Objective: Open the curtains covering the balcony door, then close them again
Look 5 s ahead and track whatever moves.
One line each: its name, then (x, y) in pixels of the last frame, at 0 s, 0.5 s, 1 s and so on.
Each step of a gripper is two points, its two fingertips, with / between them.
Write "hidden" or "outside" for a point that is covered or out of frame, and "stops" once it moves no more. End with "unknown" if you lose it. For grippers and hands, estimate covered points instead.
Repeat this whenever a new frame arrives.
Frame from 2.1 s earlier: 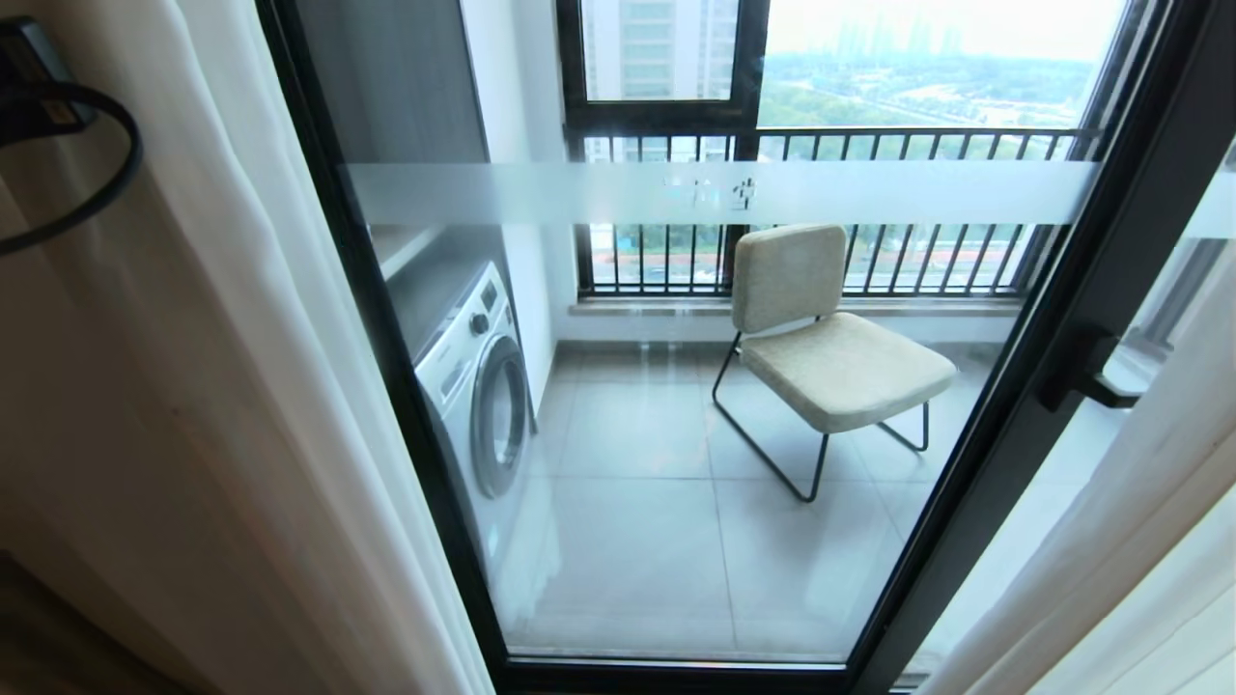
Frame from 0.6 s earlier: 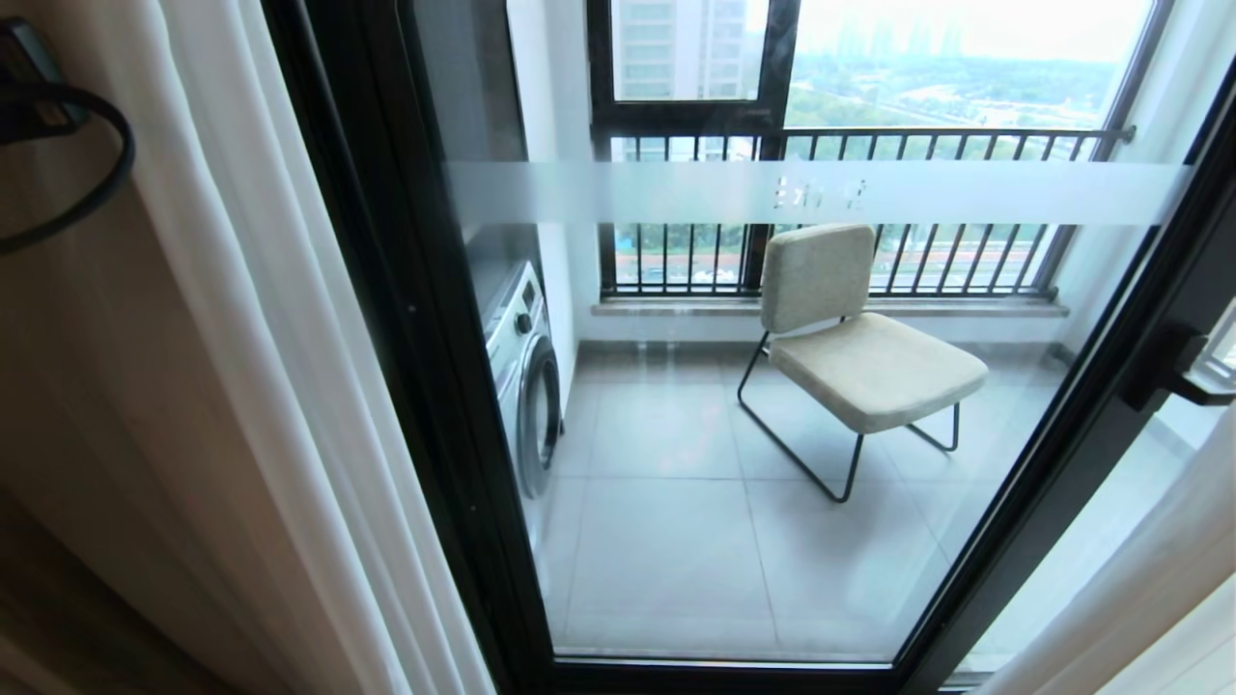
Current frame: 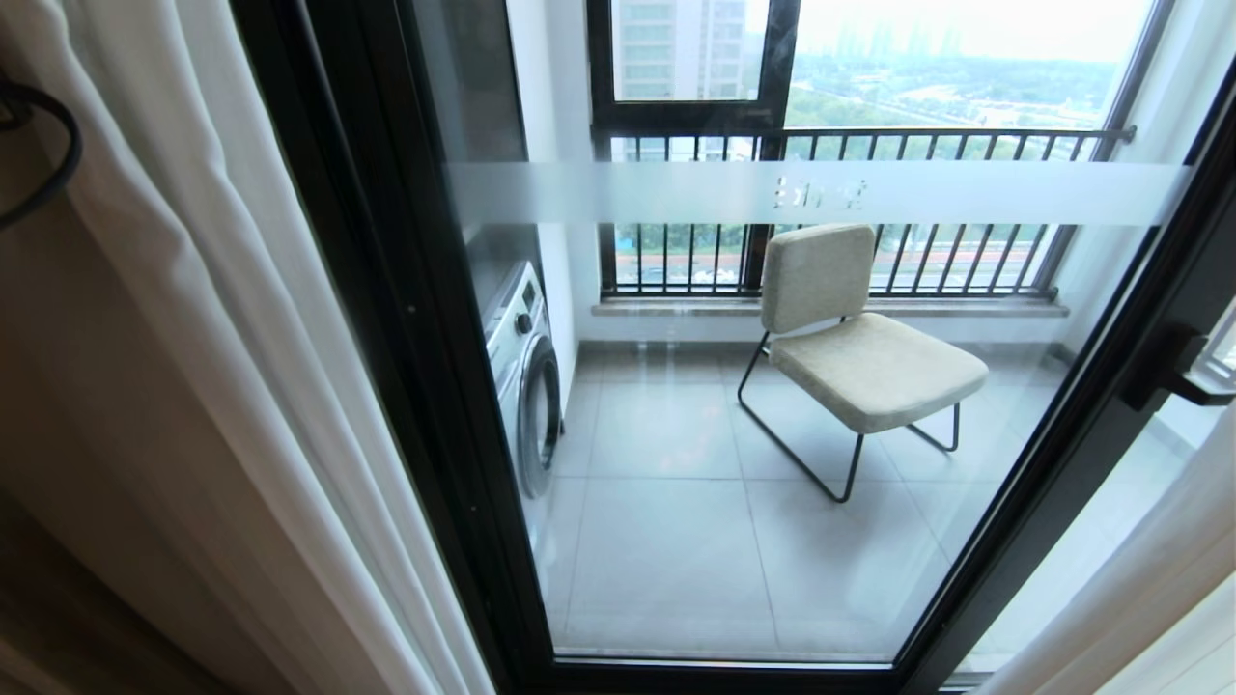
cream sheer curtain: (185, 371) (167, 385) (131, 433) (102, 519) (100, 541) (108, 530) (105, 526) (101, 522) (104, 513) stops

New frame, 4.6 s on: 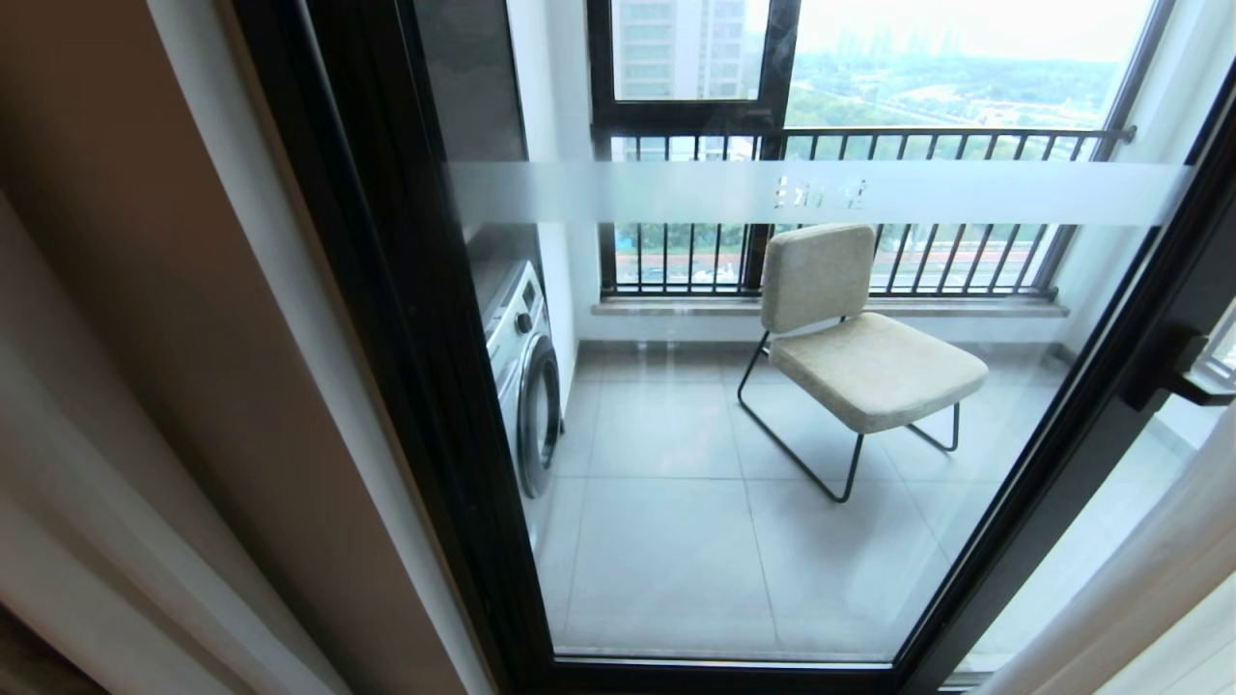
left gripper: outside outside outside outside outside outside (86, 277)/(4, 262) (103, 434)/(17, 432) (120, 590)/(31, 602) (129, 674)/(39, 693) outside

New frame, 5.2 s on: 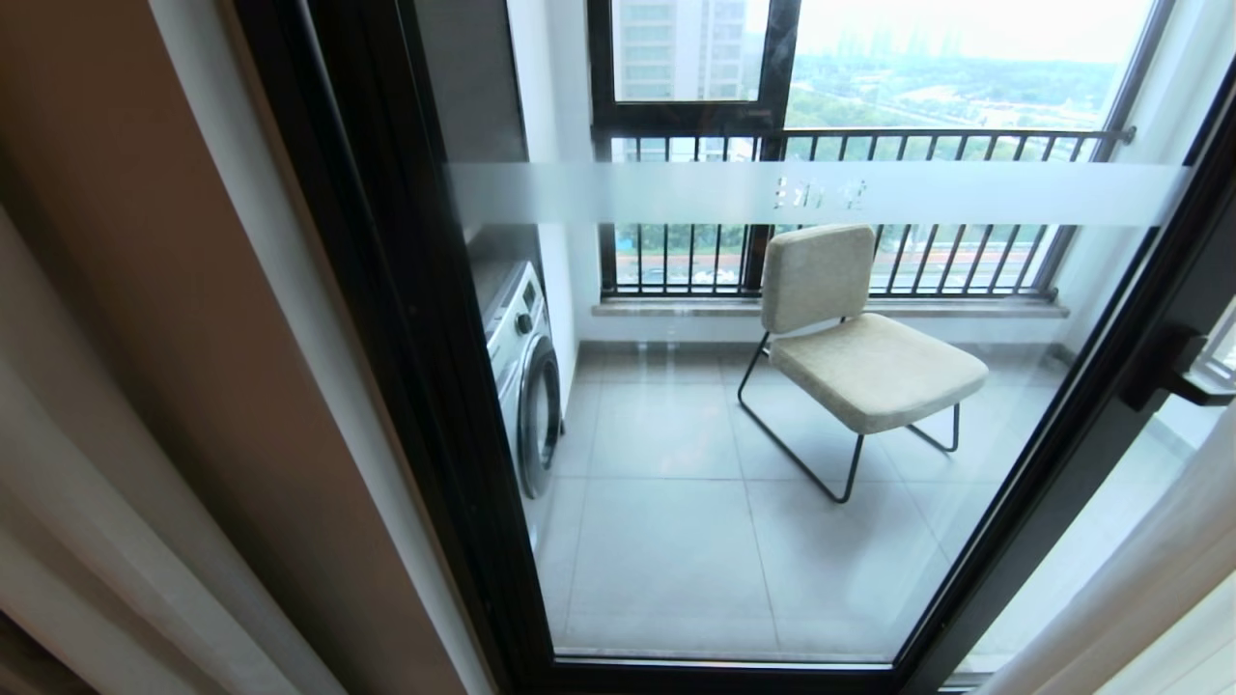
cream sheer curtain: (104, 512) (104, 512) (104, 512) (101, 528) (94, 556) (85, 579) (75, 600) (69, 612) (64, 624) stops
cream sheer curtain: (1159, 595) (1159, 595) (1159, 595) (1153, 581) (1142, 558) (1124, 508) (1104, 448) (1088, 422) (1074, 402) stops

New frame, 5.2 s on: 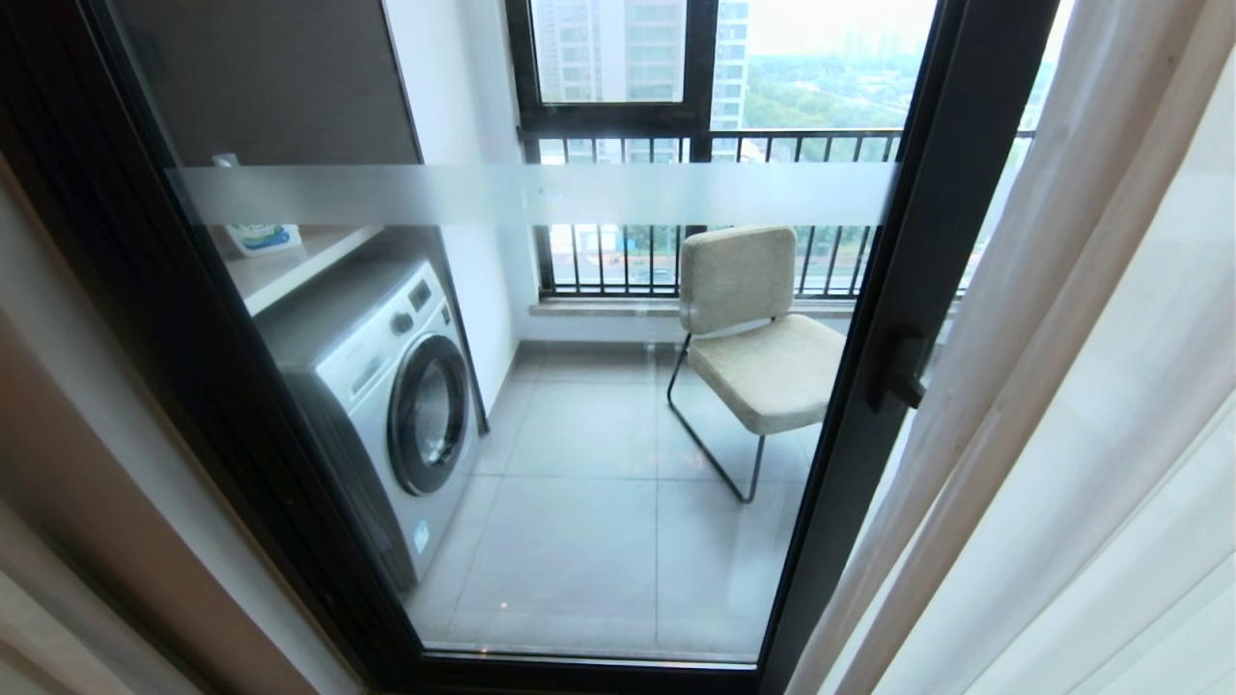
cream sheer curtain: (1074, 402) (1074, 402) (1074, 402) (1074, 402) (1074, 402) (1076, 402) (1076, 401) (1072, 400) (1075, 405) (1097, 414) (1105, 421)
right gripper: outside outside outside (1188, 197)/(1234, 154) (1096, 148)/(1201, 105) (1072, 110)/(1172, 78) (1070, 78)/(1123, 62) (1064, 54)/(1079, 48) (1124, 48)/(1135, 43) (1190, 56)/(1201, 50) outside

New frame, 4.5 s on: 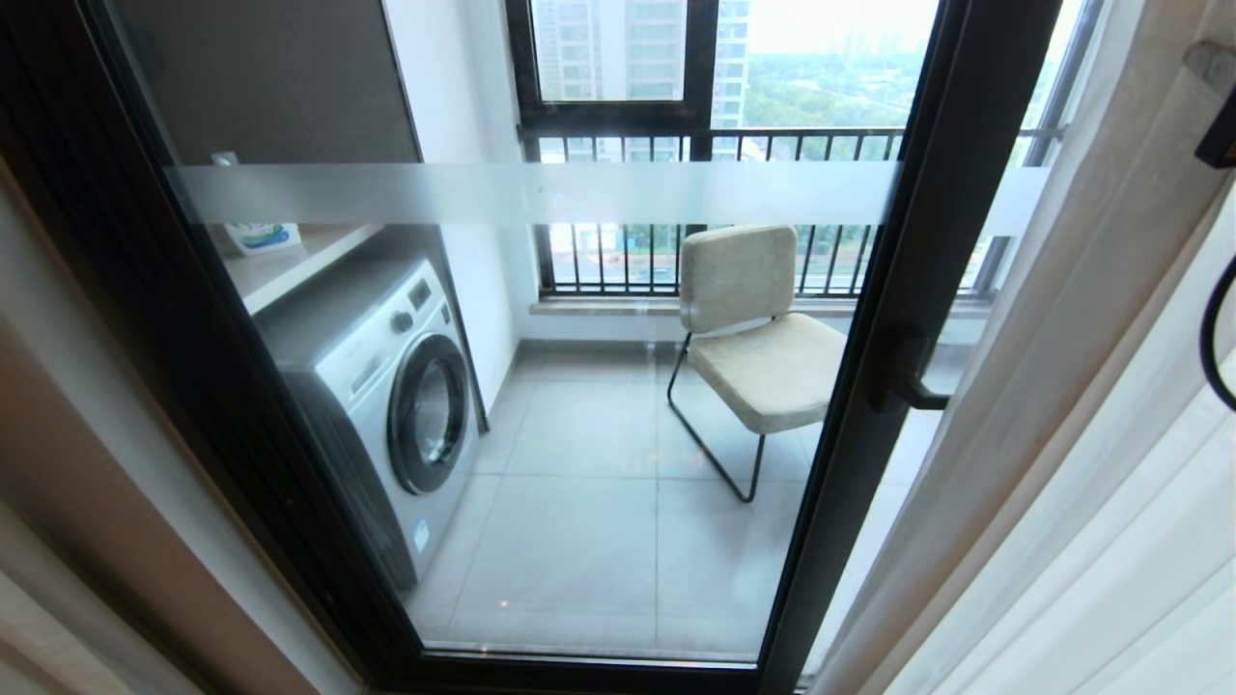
cream sheer curtain: (64, 624) (64, 624) (64, 624) (64, 624) (64, 624) (64, 624) (63, 624) (59, 631) (54, 637) (48, 647) (39, 657)
cream sheer curtain: (1097, 413) (1105, 421) (1112, 429) (1112, 439) (1113, 443) (1117, 443) (1119, 445) (1115, 453) (1111, 461) (1113, 478) (1122, 503)

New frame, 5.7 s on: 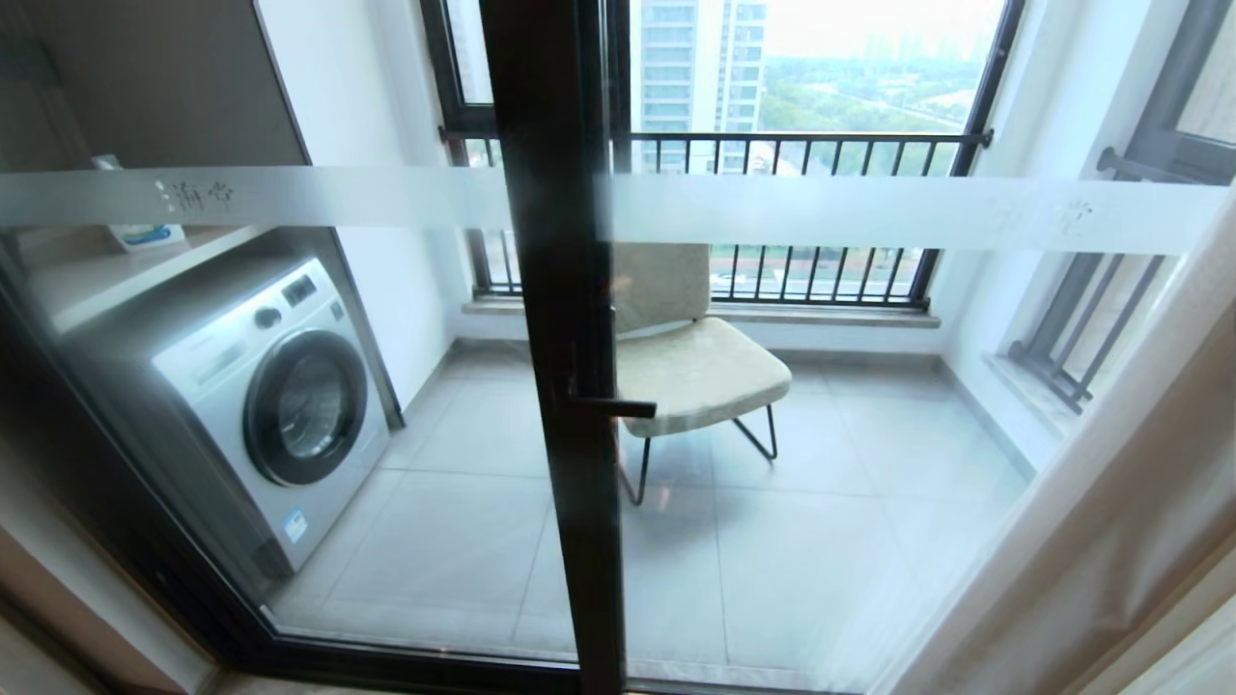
cream sheer curtain: (1132, 533) (1138, 549) (1139, 552) (1142, 558) (1146, 567) (1147, 569) (1149, 571) (1155, 574) (1158, 581) (1162, 588) (1168, 593)

